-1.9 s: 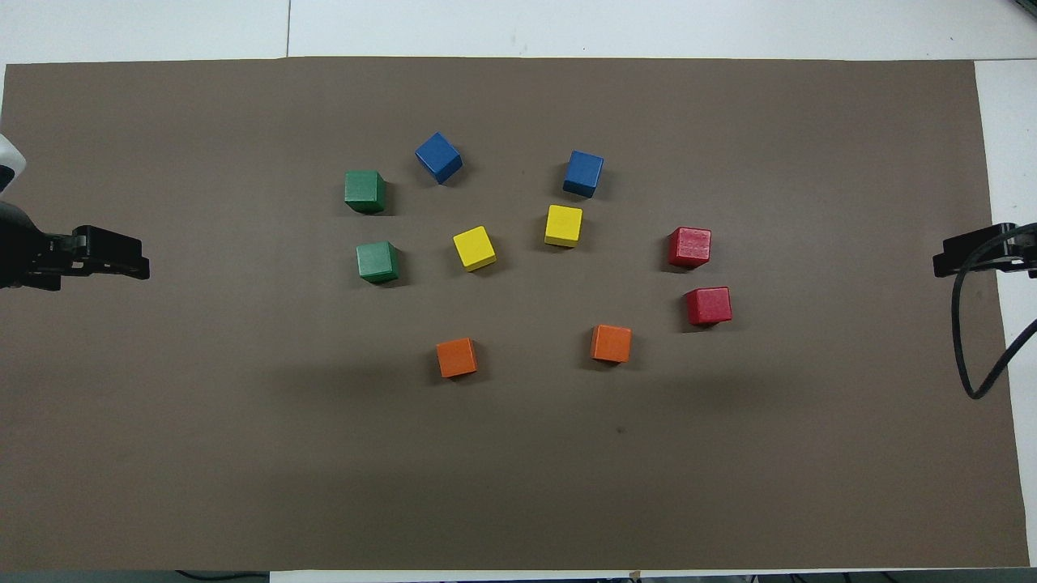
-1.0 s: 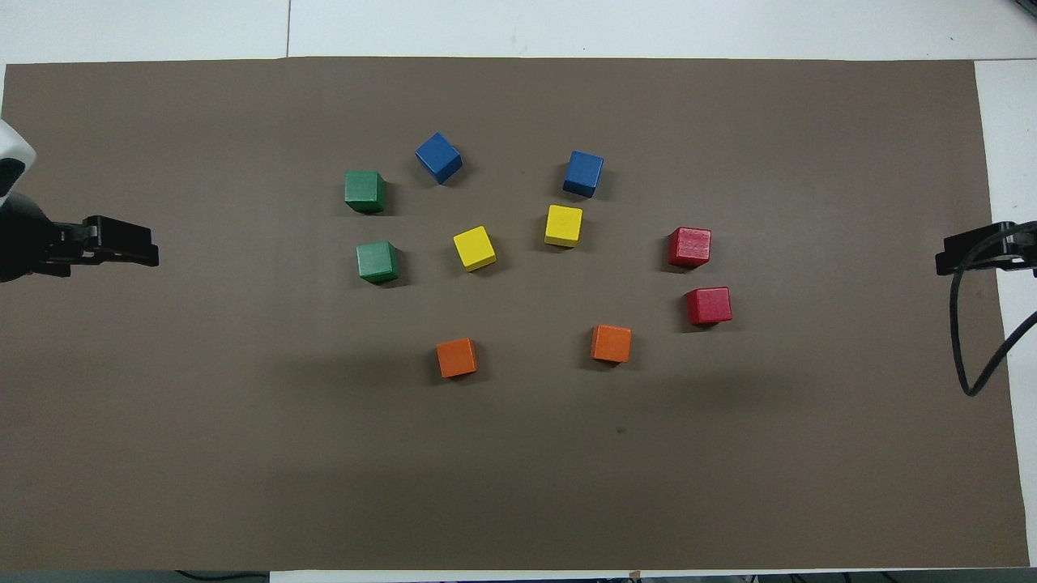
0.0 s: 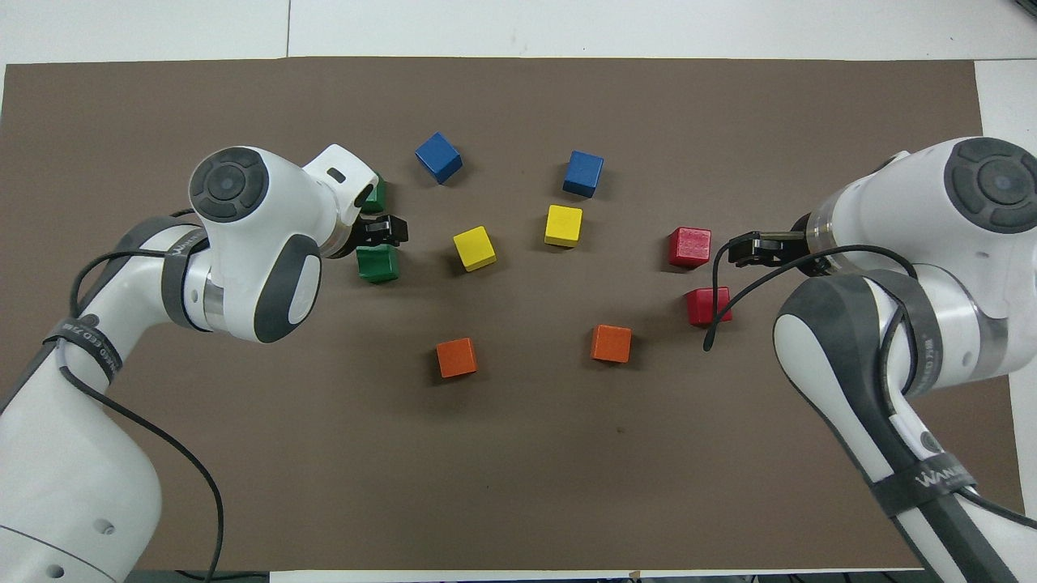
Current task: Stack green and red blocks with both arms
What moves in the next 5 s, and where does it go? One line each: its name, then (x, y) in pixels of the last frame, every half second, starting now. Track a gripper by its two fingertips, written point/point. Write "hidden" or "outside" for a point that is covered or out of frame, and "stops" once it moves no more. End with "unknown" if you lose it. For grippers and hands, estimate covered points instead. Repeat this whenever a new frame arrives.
green block: (378, 262) (378, 262) (378, 262) (378, 262) (345, 248) (229, 227) (175, 256) (146, 271) stops
red block: (708, 306) (708, 306) (708, 306) (708, 306) (706, 304) (719, 296) (814, 265) (861, 253) (852, 262) stops
robot's left gripper: (394, 236)/(337, 244) (406, 245)/(350, 254) (413, 257)/(358, 268) (406, 262)/(369, 270) (382, 245)/(351, 252) (224, 230)/(190, 235) (149, 269)/(116, 271) (163, 275)/(130, 276) (165, 259)/(107, 259) (229, 188)/(165, 188) (341, 170)/(282, 171)
robot's right gripper: (806, 263)/(739, 258) (761, 271)/(699, 265) (746, 280)/(687, 275) (732, 291)/(675, 287) (724, 299)/(678, 296) (728, 293)/(694, 291) (871, 239)/(833, 240) (889, 239)/(854, 242) (871, 255)/(838, 257) (867, 256)/(834, 258) (870, 257)/(825, 259)

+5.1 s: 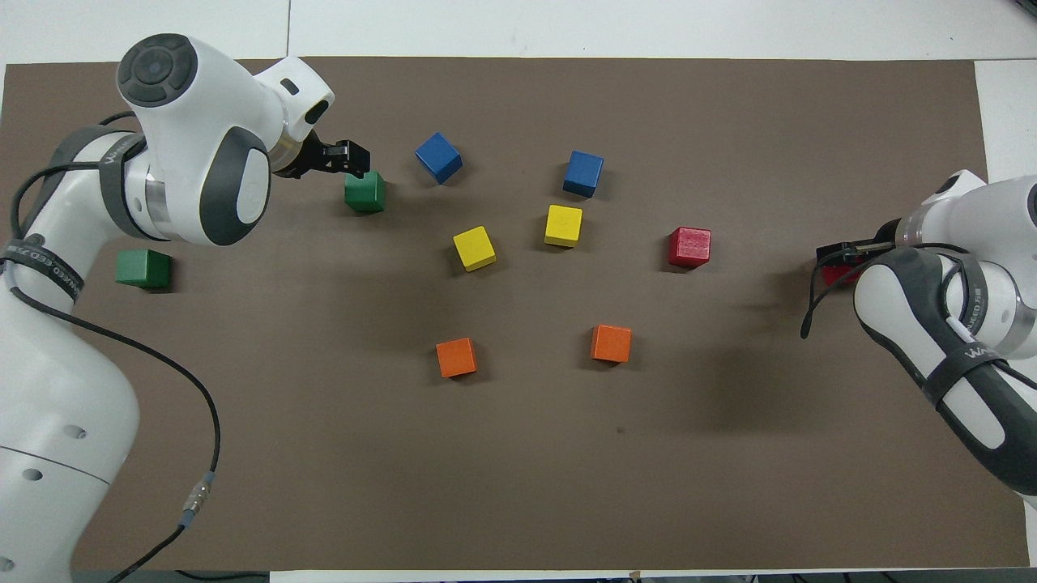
green block: (365, 191) (365, 191) (365, 191) (356, 190) (266, 184) (152, 198) (110, 232) (105, 246) (103, 254) stops
red block: (689, 246) (689, 246) (689, 246) (689, 246) (688, 247) (723, 240) (797, 223) (876, 224) (880, 238) (876, 250) (873, 254)
robot's left gripper: (357, 168)/(299, 170) (377, 163)/(321, 165) (387, 183)/(334, 185) (378, 184)/(348, 186) (304, 167)/(271, 173) (131, 198)/(94, 196) (131, 233)/(97, 228) (139, 247)/(106, 240) (134, 255)/(100, 249) stops
robot's right gripper: (878, 255)/(822, 259) (867, 224)/(804, 226) (762, 223)/(701, 209) (730, 228)/(673, 213) (721, 244)/(667, 230) (706, 251)/(668, 242) (784, 226)/(747, 224) (901, 225)/(863, 229) (903, 240)/(867, 246) (894, 248)/(859, 255) (888, 254)/(854, 261)

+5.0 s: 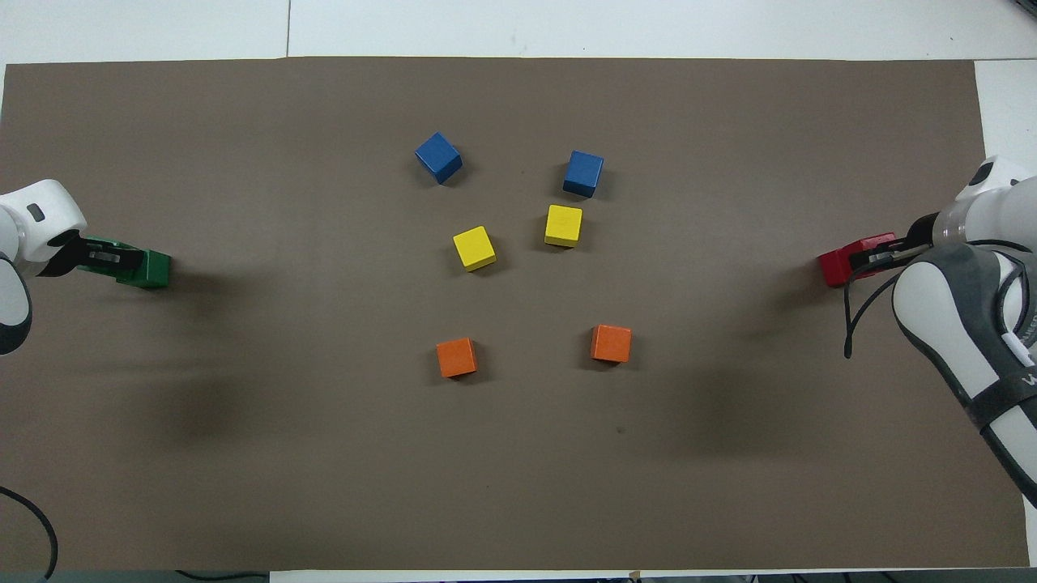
robot's left gripper: (134, 256)/(100, 249) (146, 260)/(88, 250) (124, 247)/(64, 235) (73, 224)/(3, 215) (100, 199)/(20, 209) (101, 209)/(18, 219) (119, 228)/(36, 237) (114, 268)/(27, 276) (110, 298)/(21, 306) (117, 302)/(29, 311) (117, 302)/(29, 310)
robot's right gripper: (888, 254)/(854, 261) (889, 256)/(855, 263) (886, 259)/(852, 266) (884, 260)/(850, 268) (884, 259)/(850, 267) (882, 258)/(849, 266) (895, 257)/(841, 269) (910, 244)/(850, 257) (961, 230)/(887, 234) (1010, 253)/(926, 257) (1005, 253)/(920, 259)

